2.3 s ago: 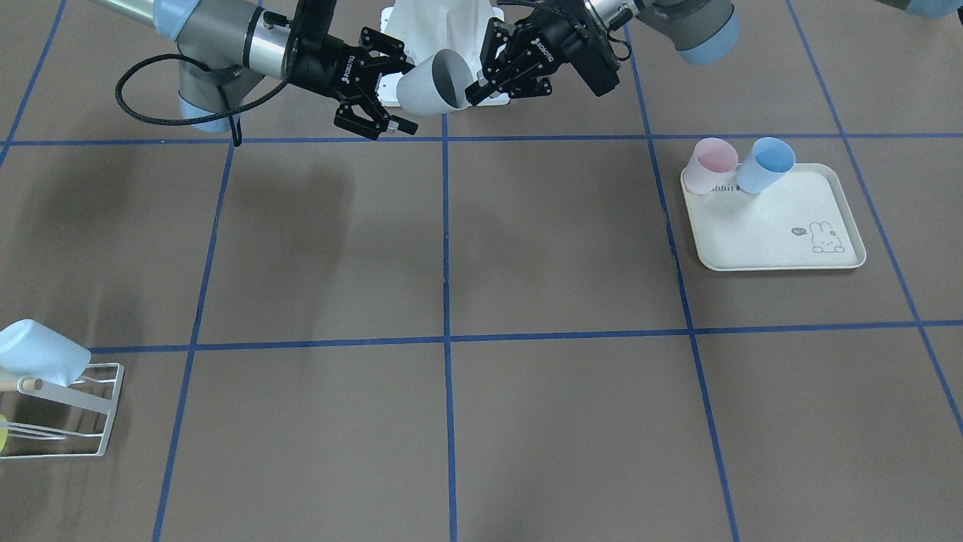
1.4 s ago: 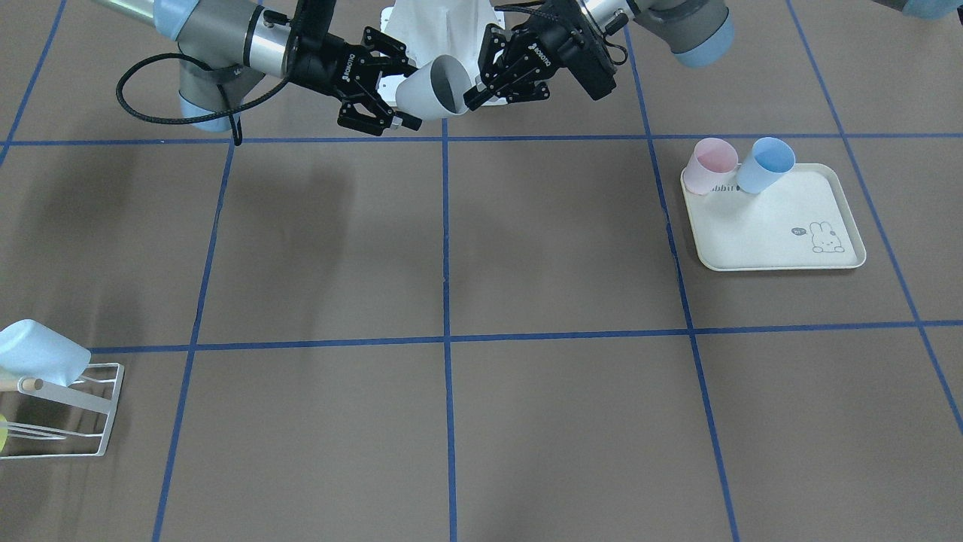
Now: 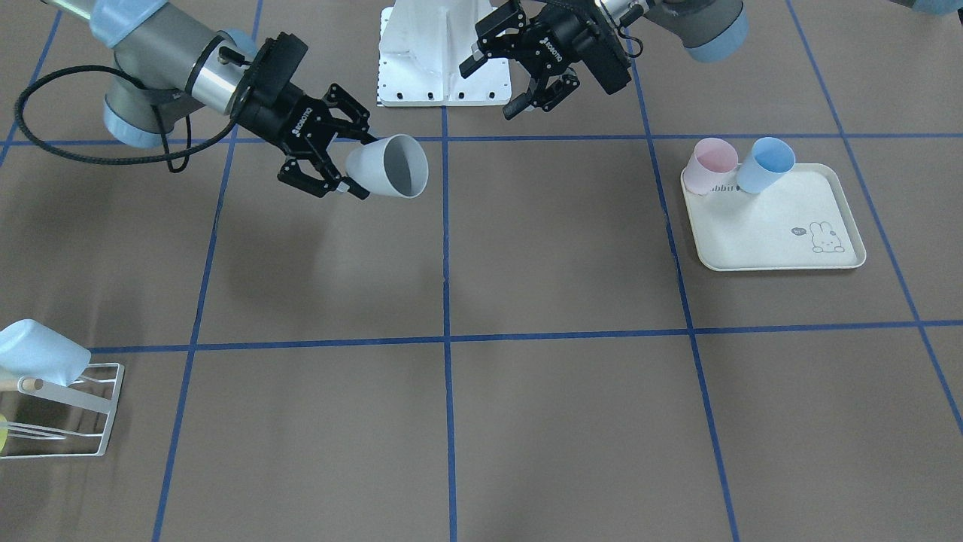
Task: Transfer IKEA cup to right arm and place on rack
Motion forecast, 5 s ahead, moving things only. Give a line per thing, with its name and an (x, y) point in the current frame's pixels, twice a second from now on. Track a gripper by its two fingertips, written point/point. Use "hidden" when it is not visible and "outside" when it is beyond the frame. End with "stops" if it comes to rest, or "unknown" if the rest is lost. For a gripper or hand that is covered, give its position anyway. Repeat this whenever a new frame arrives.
grey cup: (388, 166) (235, 243) hidden hidden hidden hidden hidden hidden hidden hidden hidden
robot's left gripper: (504, 114)/(464, 75) (516, 127)/(475, 92) (541, 154)/(494, 125) (542, 156)/(496, 128) stops
robot's right gripper: (385, 156)/(367, 193) (241, 222)/(208, 264) (28, 281)/outside outside outside outside outside outside outside outside outside

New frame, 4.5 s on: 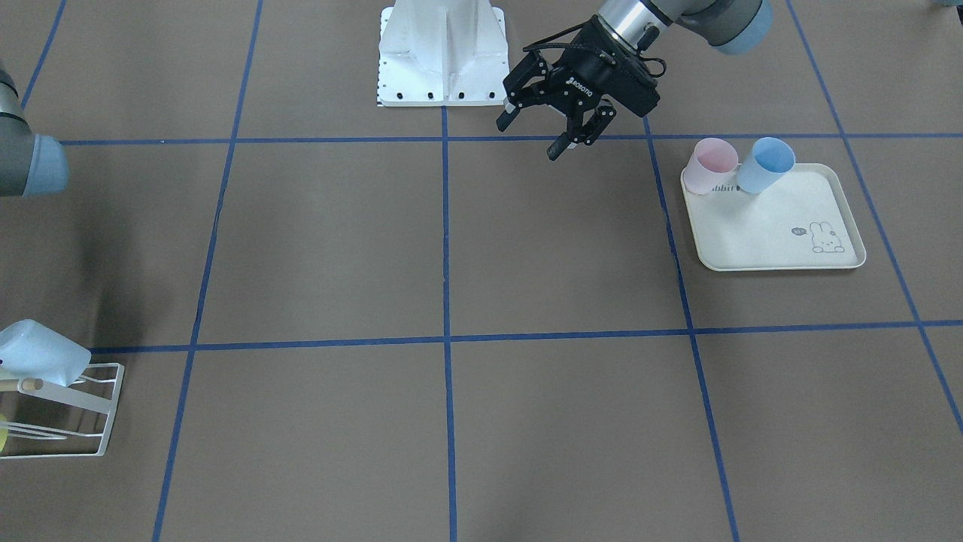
robot's left gripper: (549, 156)/(502, 128) (548, 156)/(502, 128) (548, 156)/(502, 128) (548, 156)/(502, 128) (547, 155)/(501, 128) (546, 155)/(500, 127) (545, 154)/(499, 126) (545, 154)/(498, 125) (544, 154)/(498, 125) (546, 151)/(500, 122) (599, 141)/(550, 112)

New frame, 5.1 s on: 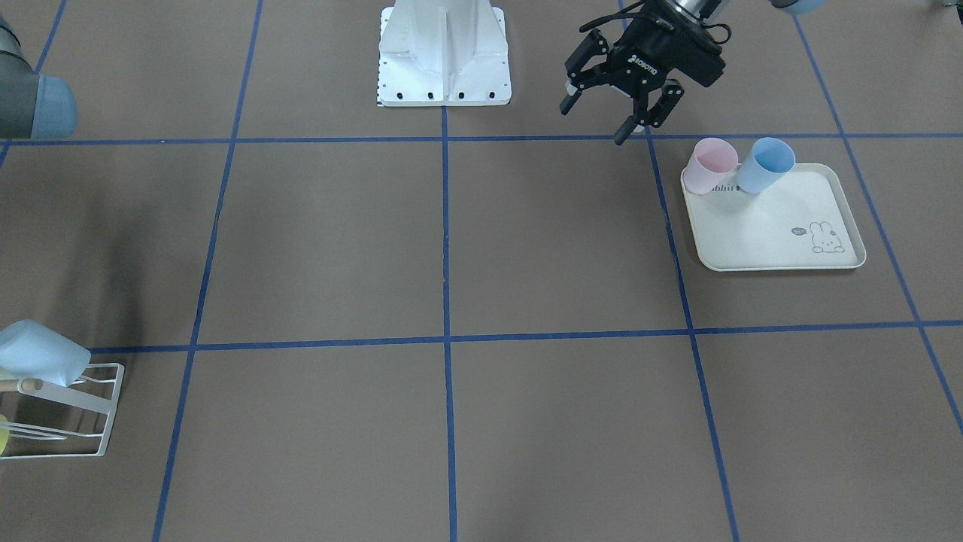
light blue cup: (766, 164) (766, 164) (766, 164) (766, 164) (766, 164) (766, 164) (766, 164) (766, 164) (768, 163) (785, 156) (802, 150)
robot's left gripper: (613, 142)/(564, 113) (728, 154)/(671, 131) (816, 155)/(754, 135) (834, 152)/(775, 134) (827, 170)/(772, 156) (811, 161)/(762, 147) (825, 150)/(778, 134) (808, 174)/(763, 158) (801, 176)/(767, 164) (801, 174)/(800, 174) (853, 172)/(852, 171)
robot's right gripper: outside outside (73, 222)/outside (172, 189)/(113, 232) (191, 183)/(136, 227) (192, 183)/(139, 227) (193, 183)/(139, 227) (195, 182)/(143, 226) (196, 182)/(144, 226) (205, 182)/(156, 226) (230, 190)/(188, 236)

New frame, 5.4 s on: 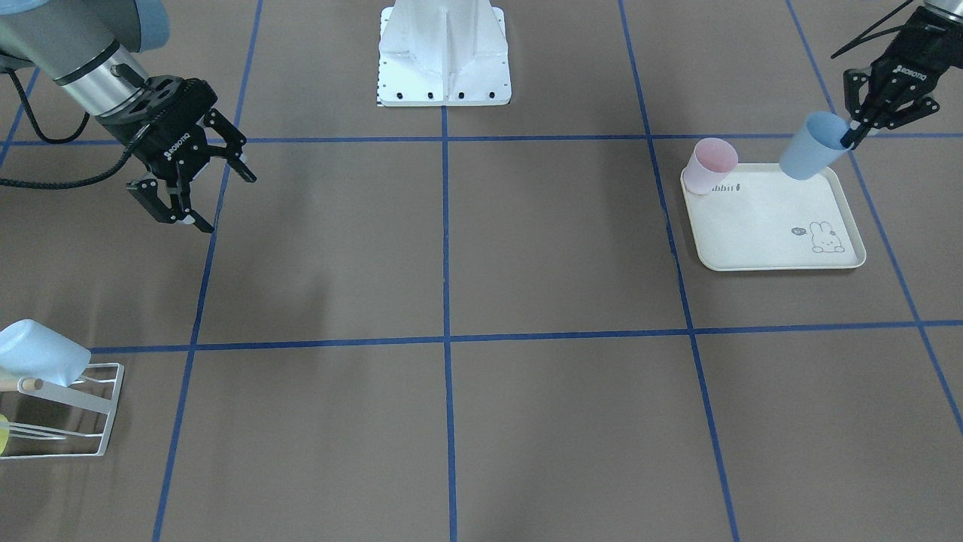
light blue cup: (814, 145) (732, 100) (650, 78) (569, 72) (491, 66) (472, 62) (458, 61) (453, 67) (448, 73) stops
robot's left gripper: (845, 145)/(844, 145) (769, 106)/(768, 105) (673, 75)/(672, 74) (570, 70)/(569, 69) (525, 83)/(524, 82) (503, 80)/(503, 79) (486, 76)/(485, 75) (479, 84)/(478, 83) (477, 88)/(476, 87) (477, 88)/(477, 88) (481, 90)/(471, 79)
robot's right gripper: (253, 182)/(215, 228) (312, 153)/(282, 200) (392, 136)/(369, 180) (430, 105)/(412, 150) (441, 85)/(424, 130) (445, 79)/(428, 123) (445, 76)/(429, 120) (443, 73)/(427, 118) (445, 72)/(429, 115) (448, 72)/(434, 110) (449, 74)/(437, 107)

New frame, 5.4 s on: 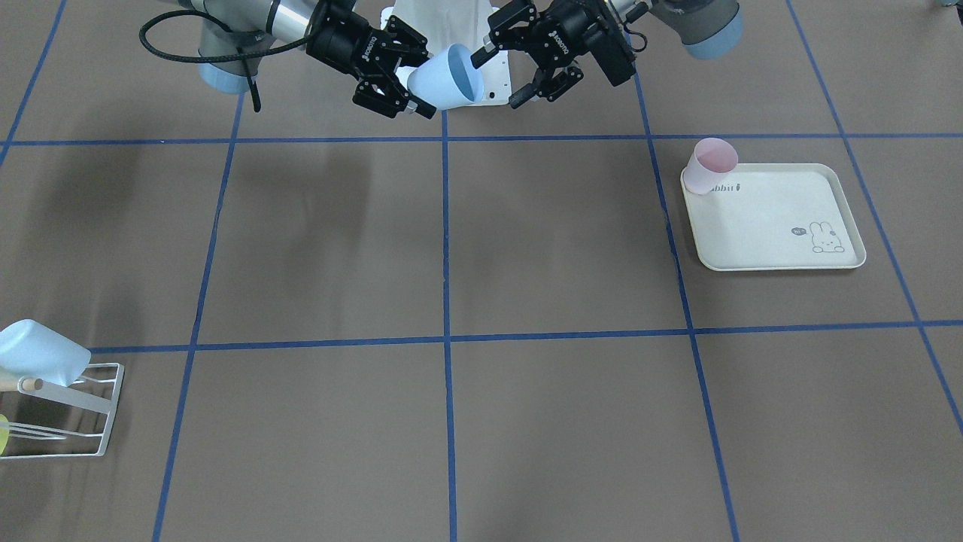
light blue cup: (445, 77) (351, 126) (256, 175) (162, 224) hidden hidden hidden hidden hidden hidden hidden
robot's left gripper: (505, 102)/(475, 70) (576, 144)/(536, 109) (644, 163)/(601, 132) (677, 161)/(632, 129) (754, 168)/(704, 136) (765, 166)/(714, 133) stops
robot's right gripper: (446, 78)/(433, 111) (422, 112)/(403, 144) (339, 162)/(307, 192) (175, 207)/(135, 240) outside outside outside outside outside outside outside

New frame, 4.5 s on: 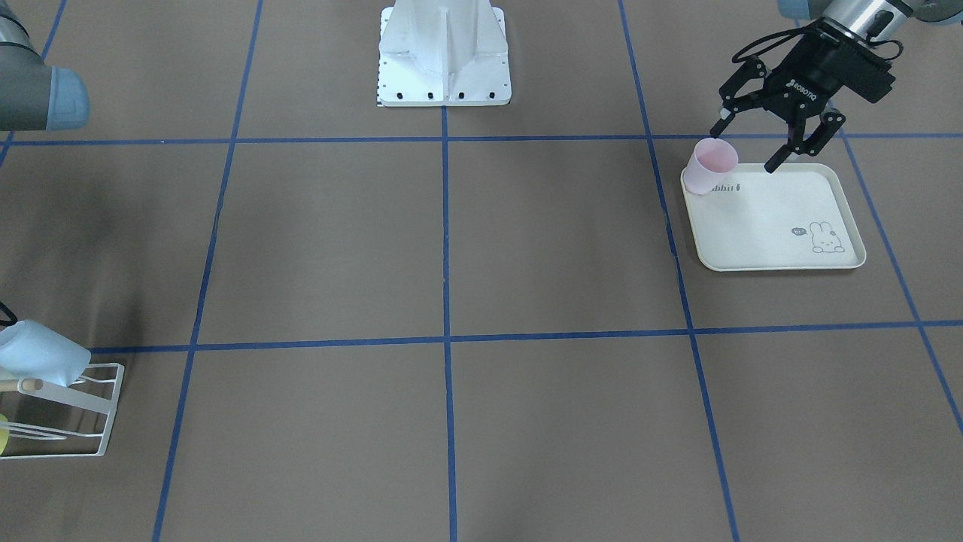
robot's left gripper: (765, 169)/(715, 138) (764, 171)/(714, 139) (763, 171)/(713, 139) (762, 170)/(712, 138) (763, 169)/(713, 136) (764, 169)/(714, 137) (782, 170)/(730, 142) (809, 172)/(756, 152) (788, 178)/(738, 164) (761, 172)/(714, 160) (739, 173)/(724, 169)
robot's right gripper: outside outside outside outside outside outside (38, 270)/outside (137, 212)/(84, 260) (154, 200)/(104, 249) stops

